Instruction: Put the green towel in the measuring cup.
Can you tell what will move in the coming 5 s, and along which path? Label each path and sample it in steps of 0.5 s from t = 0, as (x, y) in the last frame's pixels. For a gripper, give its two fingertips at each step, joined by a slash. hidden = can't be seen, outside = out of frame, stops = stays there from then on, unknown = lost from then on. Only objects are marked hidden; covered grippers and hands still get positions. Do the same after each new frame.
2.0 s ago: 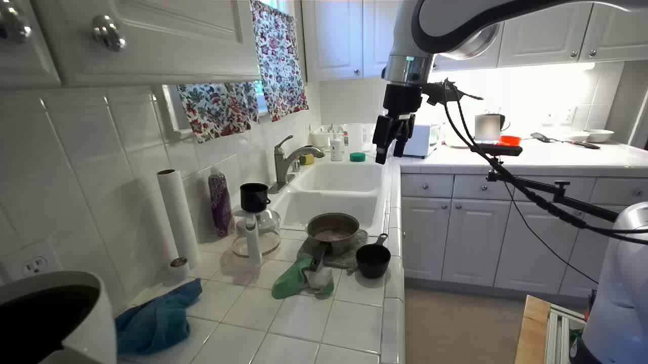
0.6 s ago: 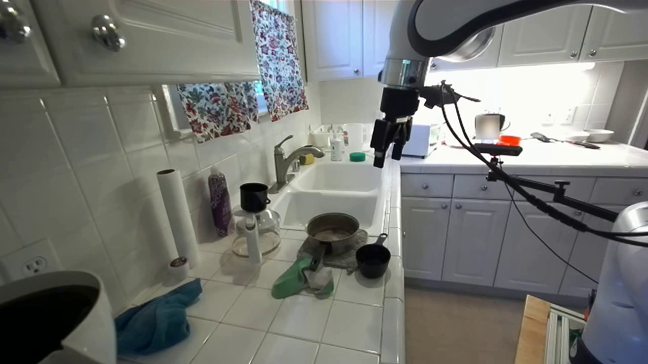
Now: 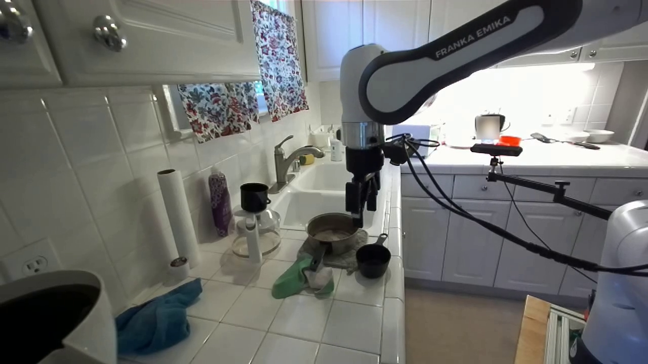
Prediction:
green towel: (302, 278) (302, 278) (302, 278) (302, 278) (302, 278) (302, 278) (302, 278) (301, 279) (299, 279) (296, 288) (306, 297)
gripper: (371, 210)/(359, 225) (371, 213)/(358, 229) (359, 239)/(349, 261) (357, 254)/(348, 279) (356, 257)/(348, 282) (339, 255)/(332, 280) (326, 261)/(319, 287) (318, 259)/(312, 285) (314, 269)/(310, 285) (311, 283)/(310, 287) (316, 293)/(315, 297)

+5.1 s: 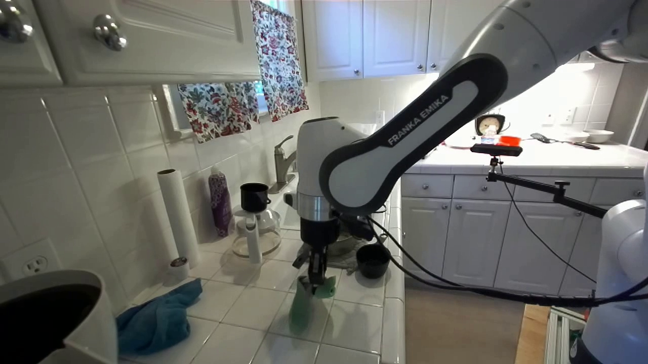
green towel: (308, 298) (353, 257) (379, 240) (395, 228) (380, 236) (370, 253) (369, 259) (366, 261) (362, 263) stops
gripper: (318, 288)/(318, 292) (363, 246)/(363, 249) (408, 220)/(406, 223) (408, 222)/(406, 224) (391, 231)/(389, 233) (379, 245)/(377, 247) (379, 257)/(377, 259) (371, 263)/(369, 265) (369, 266)/(364, 270) (372, 262)/(361, 271) (366, 266)/(363, 268)

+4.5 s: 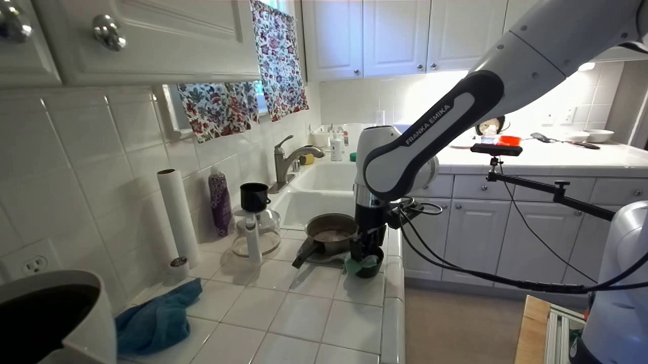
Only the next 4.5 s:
gripper: (371, 262)/(361, 270) (366, 266)/(363, 268) (367, 263)/(362, 268) (371, 254)/(357, 266) (364, 254)/(357, 261) (361, 254)/(359, 256) (366, 261)/(365, 261) (373, 268)/(372, 268) (369, 268)/(368, 269) (374, 254)/(365, 262)

